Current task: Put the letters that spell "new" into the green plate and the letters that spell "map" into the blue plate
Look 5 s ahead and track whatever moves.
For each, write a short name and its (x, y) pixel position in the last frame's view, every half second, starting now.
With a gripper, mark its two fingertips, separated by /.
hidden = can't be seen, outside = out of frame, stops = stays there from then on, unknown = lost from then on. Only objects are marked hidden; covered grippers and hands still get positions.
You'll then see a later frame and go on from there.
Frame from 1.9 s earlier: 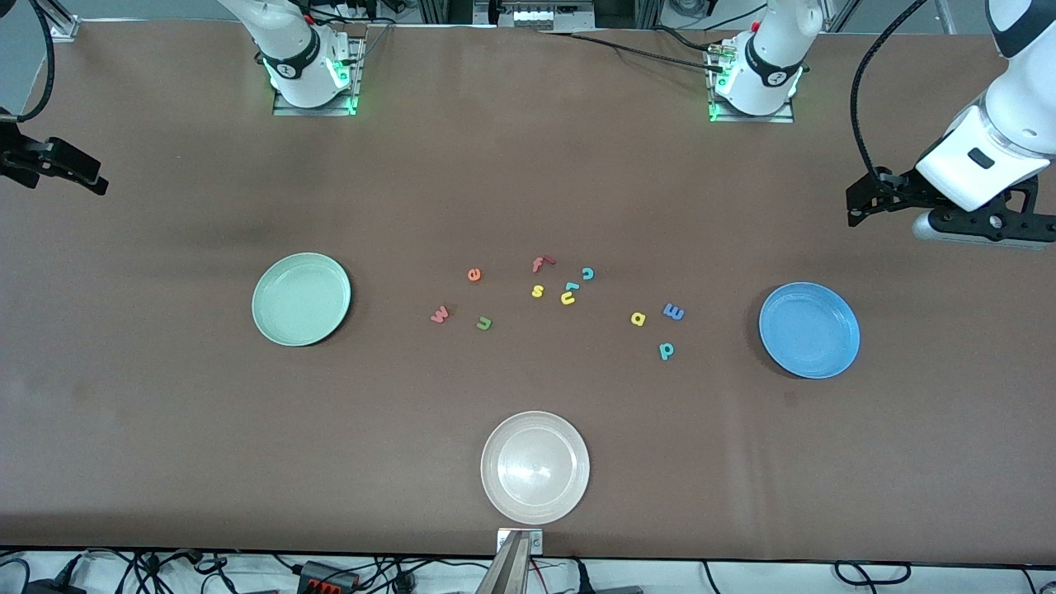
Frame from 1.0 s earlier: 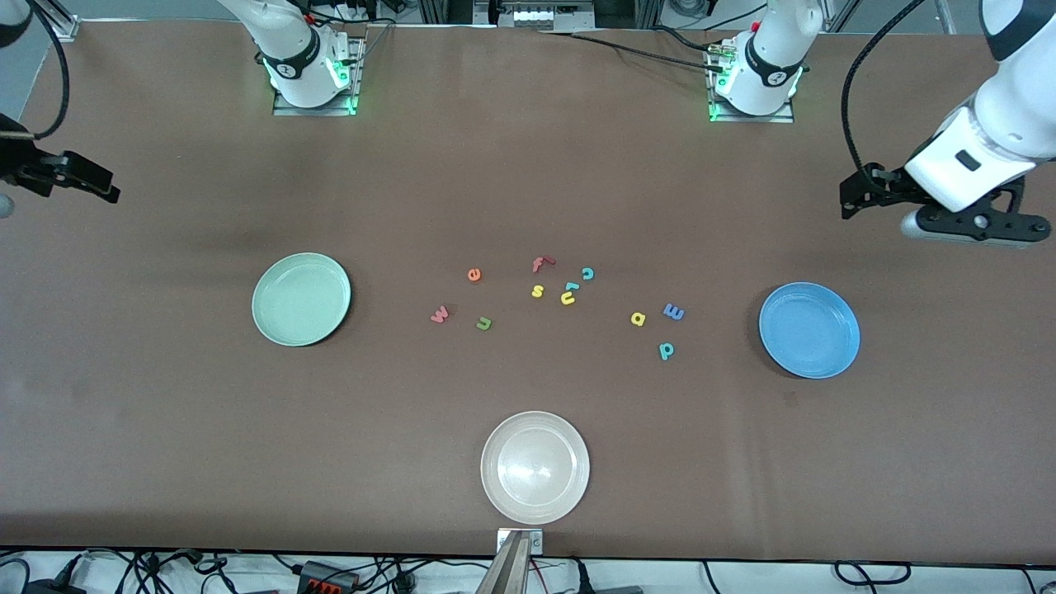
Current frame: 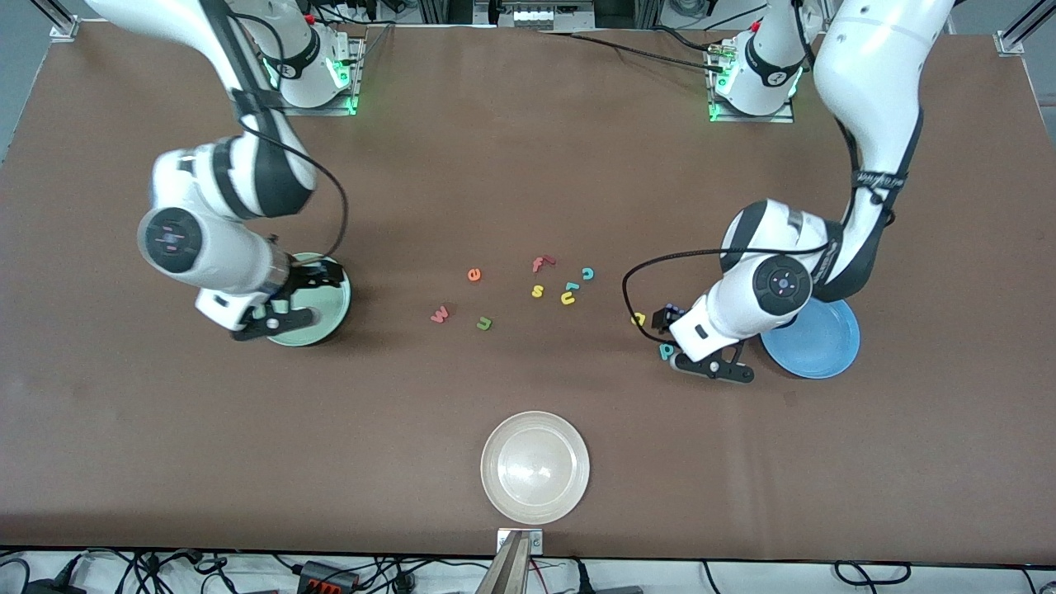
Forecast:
teal letter p: (667, 351) hidden hidden hidden hidden hidden hidden hidden (794, 333) stops
robot's left gripper: (663, 329)/(708, 338) (643, 340)/(685, 348) (655, 346)/(688, 352) (661, 348)/(674, 350) (708, 354)/(722, 356) (799, 332)/(813, 335) (787, 323)/(816, 332) (714, 309)/(762, 316) (664, 318)/(701, 297) (651, 318)/(682, 293) (663, 322)/(682, 304)
robot's right gripper: (293, 295)/(339, 284) (375, 303)/(417, 295) (399, 312)/(433, 317) (419, 308)/(448, 322) (421, 307)/(449, 322) (425, 308)/(448, 321) (430, 315)/(441, 320) (365, 323)/(376, 329) (312, 301)/(323, 305) (300, 297)/(325, 306) (368, 290)/(411, 294)

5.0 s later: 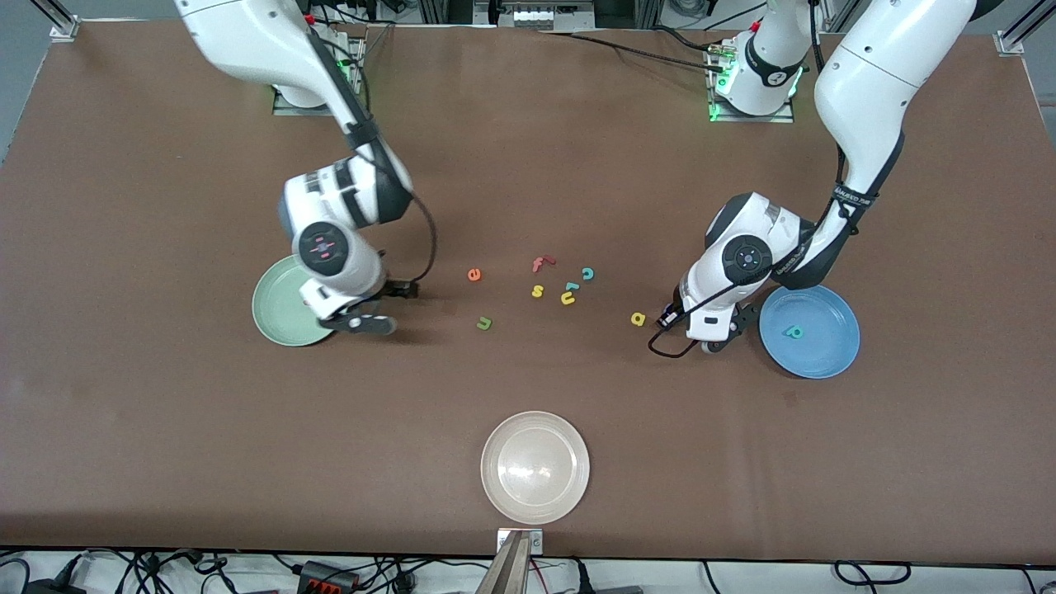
robot's left gripper: (663, 322)/(682, 305) (661, 320)/(674, 308) (668, 319)/(677, 312) (742, 322)/(755, 318) (789, 324)/(805, 323) (753, 325)/(797, 326) (663, 309)/(709, 322) (626, 314)/(665, 332) (629, 317)/(651, 326) (647, 324)/(660, 329) (757, 336)/(771, 342)
robot's right gripper: (365, 290)/(408, 295) (424, 281)/(458, 281) (450, 281)/(482, 280) (455, 280)/(486, 278) (464, 277)/(486, 276) (469, 278)/(481, 277) (382, 298)/(395, 300) (324, 290)/(337, 292) (316, 290)/(330, 292) (316, 301)/(355, 307) (406, 314)/(449, 311)

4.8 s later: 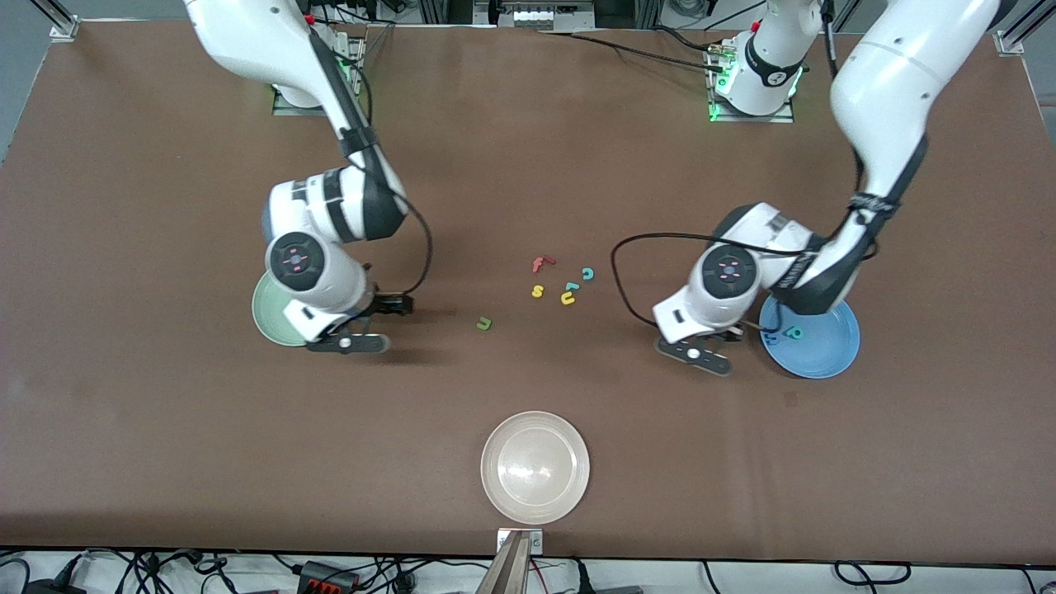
green letter n: (483, 323) hidden hidden hidden hidden hidden hidden hidden hidden hidden (287, 282)
robot's left gripper: (696, 330)/(710, 335) (806, 331)/(820, 337) (785, 319)/(823, 336) (792, 305)/(842, 328) (832, 265)/(894, 287) (861, 230)/(930, 246) (877, 226)/(946, 229) (878, 232)/(946, 233) (865, 234)/(932, 236) stops
robot's right gripper: (363, 311)/(409, 311) (436, 317)/(476, 305) (457, 323)/(486, 301) (467, 332)/(492, 309) (477, 332)/(496, 314) (486, 327)/(494, 319) (404, 329)/(414, 323) (302, 292)/(314, 289) (283, 280)/(296, 278) (250, 280)/(289, 280) (189, 282)/(242, 285)

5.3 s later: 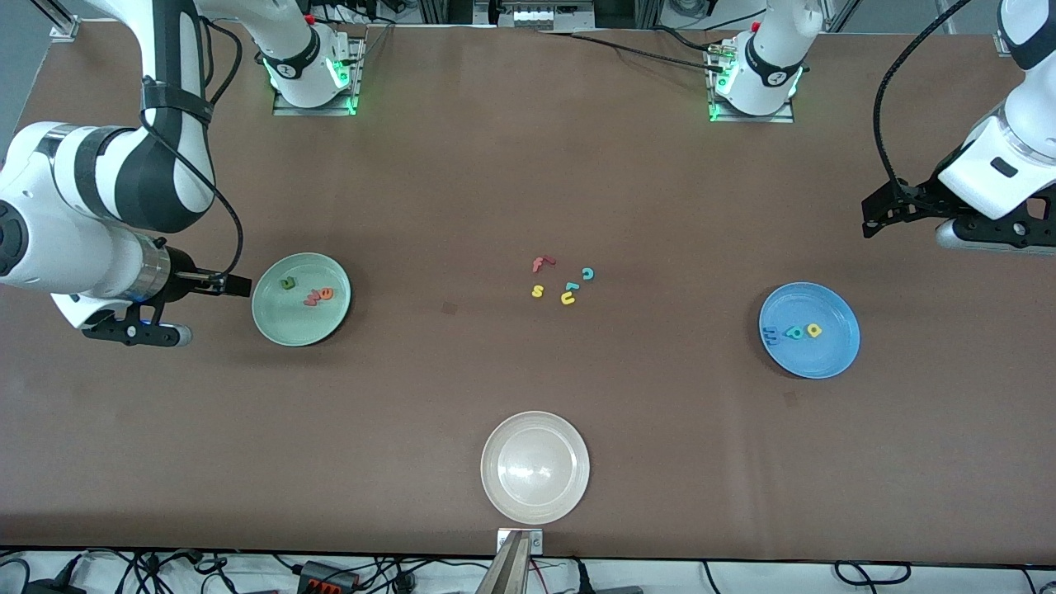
robot's right gripper: (201, 285)/(252, 291) (137, 273)/(195, 281) (11, 235)/(70, 250) (1, 238)/(65, 245) (20, 227)/(83, 234) (28, 199)/(90, 206) stops

